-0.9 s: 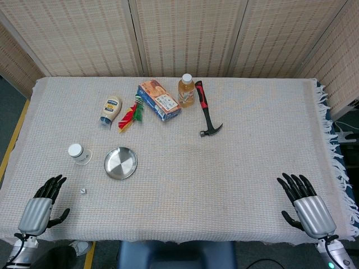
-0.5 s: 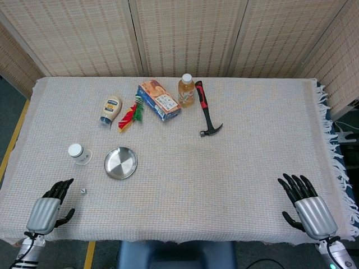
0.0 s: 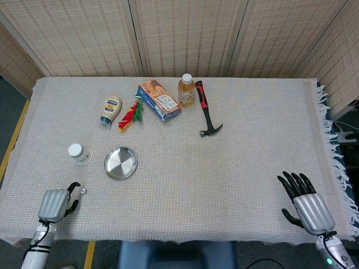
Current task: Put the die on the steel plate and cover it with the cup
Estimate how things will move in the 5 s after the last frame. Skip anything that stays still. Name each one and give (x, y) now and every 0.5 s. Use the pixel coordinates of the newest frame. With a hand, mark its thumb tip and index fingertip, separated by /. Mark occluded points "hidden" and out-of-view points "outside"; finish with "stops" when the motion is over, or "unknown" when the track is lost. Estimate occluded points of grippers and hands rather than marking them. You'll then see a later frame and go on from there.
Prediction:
small white die: (83, 191) (83, 191) (83, 191) (82, 190) (105, 171) (119, 163) (119, 168) stops
left robot hand: (77, 201)/(80, 185) (85, 198)/(87, 186) (84, 196)/(85, 188) (85, 194)/(85, 187) (107, 176)/(107, 168) (120, 165)/(121, 155) (110, 165)/(113, 145) (84, 163)/(85, 135) (82, 159)/(84, 142) (80, 158)/(82, 145) (82, 158)/(83, 146)

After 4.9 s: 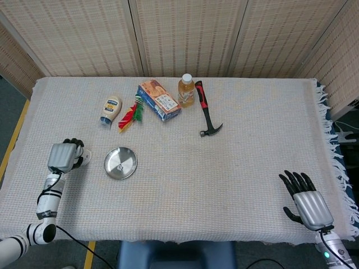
white paper cup: (80, 155) (82, 154) (107, 158) (121, 161) (117, 158) (116, 157) (117, 159) (115, 157) (114, 158) (99, 161) (84, 169)
left robot hand: (82, 158)/(83, 146) (84, 157)/(84, 146) (107, 163)/(109, 151) (121, 166)/(124, 154) (118, 164)/(121, 152) (118, 163)/(121, 151) (119, 164)/(122, 153) (117, 162)/(119, 150) (116, 163)/(118, 151) (101, 166)/(102, 154) (85, 176)/(88, 158)

